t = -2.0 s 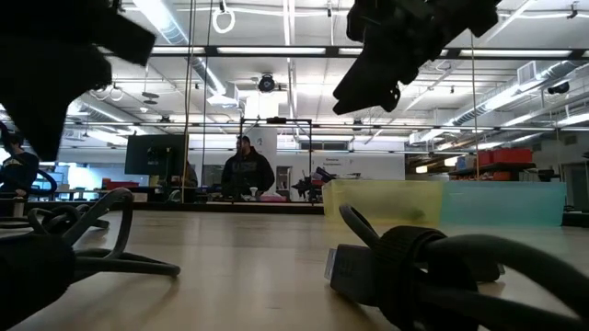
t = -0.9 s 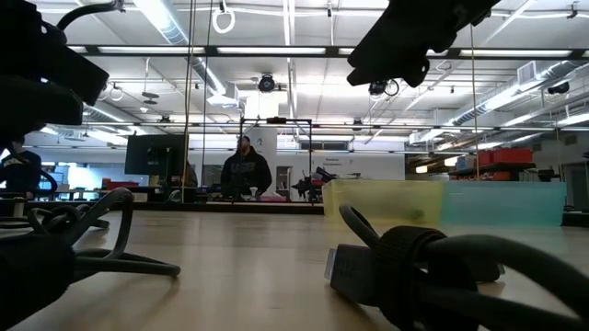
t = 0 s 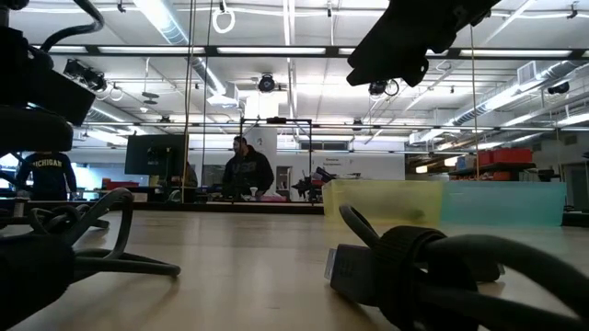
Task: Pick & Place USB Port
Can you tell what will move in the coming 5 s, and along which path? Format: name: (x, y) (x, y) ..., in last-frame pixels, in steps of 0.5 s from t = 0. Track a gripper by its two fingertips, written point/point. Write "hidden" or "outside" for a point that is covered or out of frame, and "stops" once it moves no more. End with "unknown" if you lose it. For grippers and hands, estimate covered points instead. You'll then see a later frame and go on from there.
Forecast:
bundled black USB cable: (6, 221) (107, 50) hidden (291, 1) (283, 0) hidden (277, 0) (289, 9) (349, 54) (438, 89) (466, 112)
robot's left gripper: outside (128, 57)/(130, 56) outside outside outside outside outside outside outside outside outside
robot's right gripper: (352, 66)/(351, 82) (337, 45)/(336, 67) outside outside outside outside outside outside (353, 41)/(353, 42) (447, 80)/(447, 80) (491, 107)/(491, 107)

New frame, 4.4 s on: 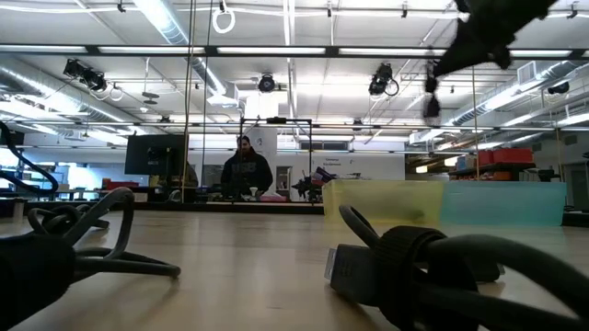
bundled black USB cable: (433, 85) (461, 107) (488, 130) hidden hidden hidden hidden hidden hidden hidden hidden
robot's left gripper: outside outside outside outside outside (161, 39)/(167, 35) (85, 157)/(97, 160) (94, 216)/(116, 216) (104, 205)/(127, 204) (62, 204)/(85, 205) (71, 206)/(96, 205)
robot's right gripper: (431, 73)/(431, 73) (490, 106)/(490, 106) (499, 115)/(499, 115) (495, 115)/(509, 115) (449, 90)/(456, 109) outside outside outside outside stops

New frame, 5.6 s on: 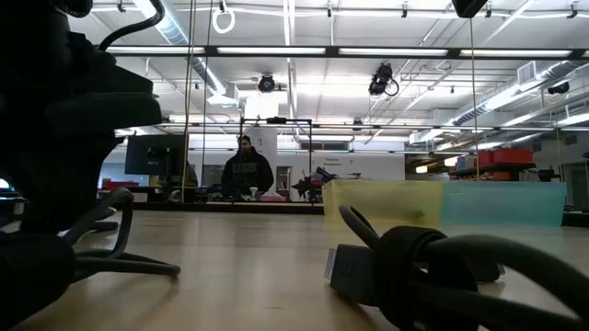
bundled black USB cable: (50, 224) (131, 137) (245, 17) hidden (363, 0) (355, 0) hidden hidden (370, 0) (381, 17) (423, 61)
robot's left gripper: (68, 233)/(84, 236) (161, 168)/(162, 167) outside outside outside outside outside outside outside outside outside
robot's right gripper: outside outside outside outside outside outside outside outside outside outside (416, 31)/(416, 32)

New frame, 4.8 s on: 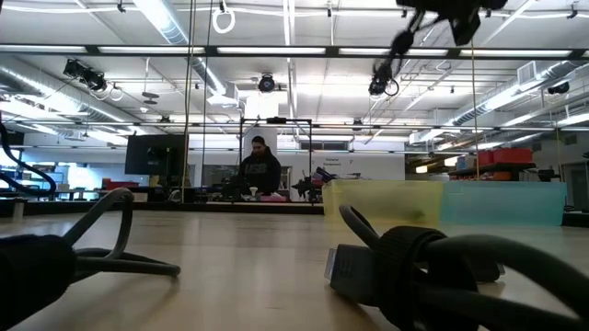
bundled black USB cable: (401, 43) (456, 86) (479, 117) (487, 153) (476, 173) hidden hidden hidden hidden hidden hidden
robot's left gripper: outside outside outside outside outside outside outside (179, 25)/(184, 10) (82, 194)/(84, 185) (97, 205)/(106, 190) (123, 203)/(138, 189)
robot's right gripper: outside (452, 55)/(453, 56) (474, 90)/(474, 90) (473, 127)/(474, 127) (460, 147)/(464, 147) (450, 139)/(467, 139) (411, 78)/(411, 96) outside/(411, 15) outside stops

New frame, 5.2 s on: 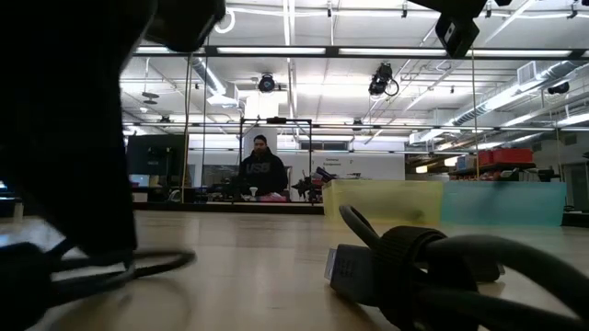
bundled black USB cable: (44, 278) (99, 118) hidden hidden hidden hidden hidden (385, 43) (425, 123) (437, 165) hidden
robot's left gripper: (111, 261)/(123, 263) (226, 116)/(227, 116) outside outside outside outside outside outside outside (242, 34)/(245, 38) (242, 40)/(244, 43)
robot's right gripper: outside outside outside outside outside outside outside (389, 44)/(390, 45) (424, 135)/(425, 135) (442, 177)/(447, 177) (430, 167)/(448, 168)

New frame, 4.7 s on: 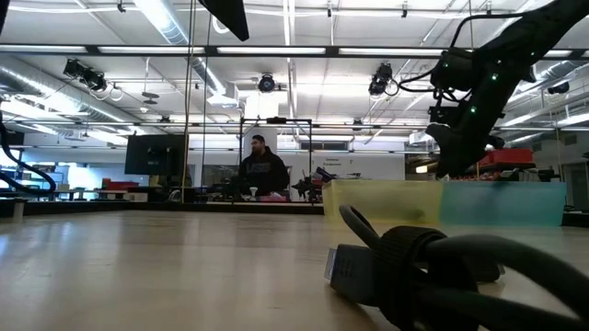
bundled black USB cable: (440, 274) (440, 274) (440, 274) (440, 274) (440, 274) (440, 274) (440, 274) (407, 202) (370, 117) (342, 42) (362, 42)
robot's left gripper: (241, 35)/(244, 39) (271, 31)/(271, 33) (285, 133)/(287, 134) (323, 150)/(330, 141) (334, 148)/(354, 124) (325, 224)/(361, 206) (338, 239)/(373, 225) (349, 245)/(351, 245) (303, 101)/(303, 101) (331, 18)/(331, 18) (349, 14)/(349, 14)
robot's right gripper: (439, 176)/(450, 176) (406, 141)/(417, 153) (394, 63)/(393, 87) (392, 62)/(393, 85) (392, 62)/(393, 85) (392, 61)/(393, 84) (392, 58)/(392, 82) (393, 59)/(393, 83) (395, 59)/(395, 84) (391, 14)/(382, 50) (365, 16)/(356, 51)

